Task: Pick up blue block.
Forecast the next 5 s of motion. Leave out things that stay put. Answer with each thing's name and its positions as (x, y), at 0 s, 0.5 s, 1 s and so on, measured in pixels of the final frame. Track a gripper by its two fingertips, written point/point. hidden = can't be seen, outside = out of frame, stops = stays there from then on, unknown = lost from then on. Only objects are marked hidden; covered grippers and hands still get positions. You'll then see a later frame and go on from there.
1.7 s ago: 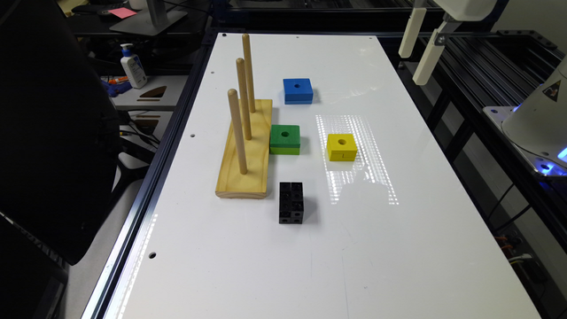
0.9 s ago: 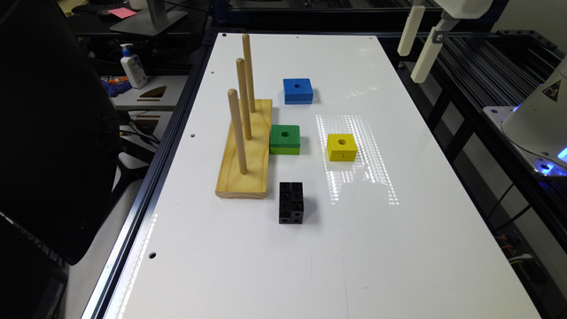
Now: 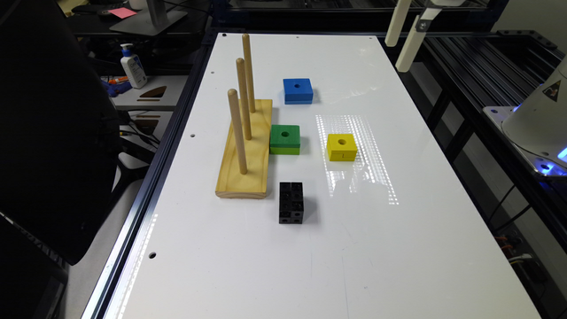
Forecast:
white robot gripper: (402, 70)/(391, 44) (387, 68)/(378, 43) (372, 66)/(365, 41) (357, 64)/(352, 40) (354, 63)/(349, 39) (346, 58)/(342, 35) (336, 49)/(332, 28) (329, 45)/(326, 25) (329, 44)/(327, 23) (330, 41)/(327, 21) (331, 38)/(329, 19)

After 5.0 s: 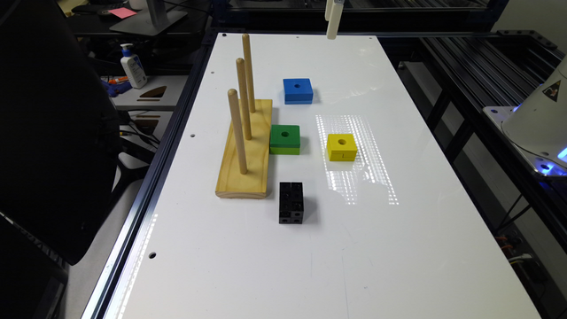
white robot gripper: (331, 37)/(329, 19) (326, 54)/(323, 35) (322, 68)/(319, 48) (317, 74)/(315, 53) (311, 76)/(310, 56) (305, 83)/(304, 62) (304, 89)/(303, 67) (301, 97)/(301, 76) (299, 103)/(299, 82) (297, 106)/(297, 88) (295, 108)/(295, 93)

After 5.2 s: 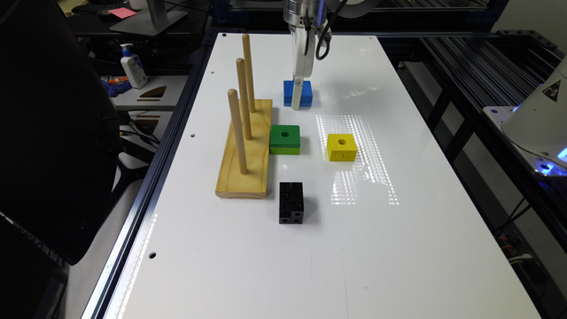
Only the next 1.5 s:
blue block: (298, 94) (298, 91) (298, 77) (300, 58)
white robot gripper: (295, 108)/(295, 93) (295, 106)/(295, 91) (295, 92)/(295, 76) (297, 72)/(297, 58)

